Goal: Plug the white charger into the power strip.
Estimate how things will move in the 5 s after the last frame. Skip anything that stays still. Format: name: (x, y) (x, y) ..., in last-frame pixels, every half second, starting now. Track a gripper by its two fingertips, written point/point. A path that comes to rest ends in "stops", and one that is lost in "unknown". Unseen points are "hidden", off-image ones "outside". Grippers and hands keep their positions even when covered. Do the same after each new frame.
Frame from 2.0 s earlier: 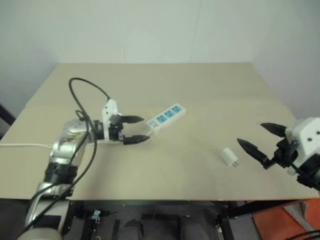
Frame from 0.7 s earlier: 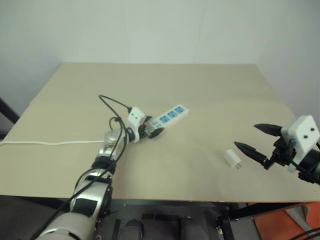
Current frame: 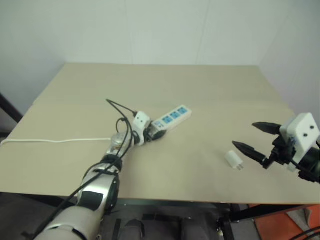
white power strip: (171, 119) (172, 147) (173, 161) (175, 164) (175, 166) (177, 164) (176, 164) (176, 163) (174, 163) (173, 163) (170, 163)
white charger: (234, 160) (232, 158) (233, 158) (233, 158) (232, 158) (234, 160) (234, 160) (233, 159) (231, 159) (218, 148) (186, 124)
left gripper: (167, 130)/(155, 121) (156, 156)/(152, 140) (156, 170)/(155, 150) (162, 173)/(162, 152) (162, 173)/(162, 155) (164, 171)/(163, 153) (163, 170)/(162, 152) (163, 170)/(162, 152) (163, 170)/(161, 152) (161, 170)/(159, 152) (159, 170)/(157, 152)
right gripper: (232, 141)/(251, 124) (231, 144)/(249, 127) (229, 146)/(246, 129) (227, 146)/(243, 129) (226, 144)/(242, 125) (220, 130)/(237, 121) (226, 155)/(233, 149) (218, 161)/(231, 152) (218, 161)/(231, 152) (208, 149)/(217, 142) (177, 122)/(182, 117)

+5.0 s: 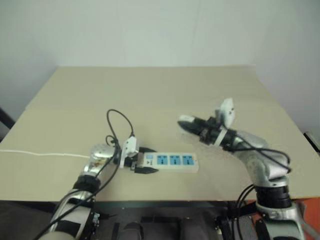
white charger: (186, 124) (164, 144) (157, 151) (158, 151) (161, 153) (164, 155) (162, 155) stops
right gripper: (177, 122)/(182, 117) (156, 145)/(161, 136) (149, 152)/(153, 144) (150, 153)/(154, 144) (154, 156)/(157, 147) (157, 157)/(160, 148) (155, 158)/(158, 149) (155, 160)/(158, 150) stops

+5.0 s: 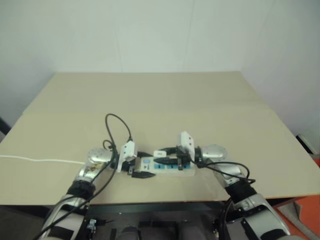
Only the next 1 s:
left gripper: (156, 175)/(154, 156) (152, 172)/(151, 153) (150, 165)/(149, 144)
right gripper: (153, 160)/(157, 151) (168, 164)/(171, 150) (185, 166)/(189, 147)

